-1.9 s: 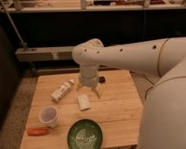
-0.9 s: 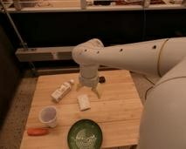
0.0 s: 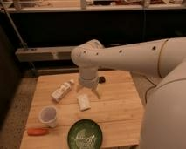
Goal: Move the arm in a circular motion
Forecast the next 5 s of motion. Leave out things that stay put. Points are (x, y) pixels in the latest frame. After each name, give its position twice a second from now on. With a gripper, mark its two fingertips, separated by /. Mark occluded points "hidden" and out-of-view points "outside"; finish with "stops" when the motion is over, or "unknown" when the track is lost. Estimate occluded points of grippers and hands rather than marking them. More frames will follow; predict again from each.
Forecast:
robot's right gripper: (98, 98)/(77, 92) (99, 97)/(79, 92) (97, 97)/(76, 92) (97, 95)/(77, 91) (94, 94)/(73, 91) (86, 89)/(67, 88) (78, 86)/(58, 86) (78, 89)/(59, 89) (79, 92)/(59, 92) (85, 84)/(66, 82) (105, 80)/(87, 76)

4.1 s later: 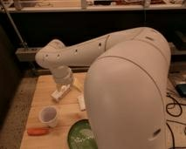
robot's right gripper: (79, 91)/(59, 91) (88, 83)/(69, 81) (108, 81)/(91, 76) (130, 86)/(111, 78) (144, 106)/(122, 93) (135, 109)/(113, 96) (128, 97)/(107, 87) (113, 92)/(93, 86) (99, 92)/(80, 88) (85, 93)/(66, 91) (79, 88)/(69, 86)

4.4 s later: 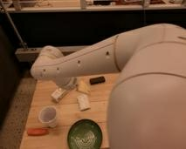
robot's right gripper: (89, 93)/(70, 90) (78, 89)/(67, 87) (95, 83)/(80, 78) (120, 84)/(101, 74) (144, 97)/(125, 82) (159, 105)/(136, 89) (139, 93)/(124, 83) (119, 89)/(104, 82) (104, 89)/(90, 84) (87, 92)/(68, 89) (81, 94)/(64, 92)

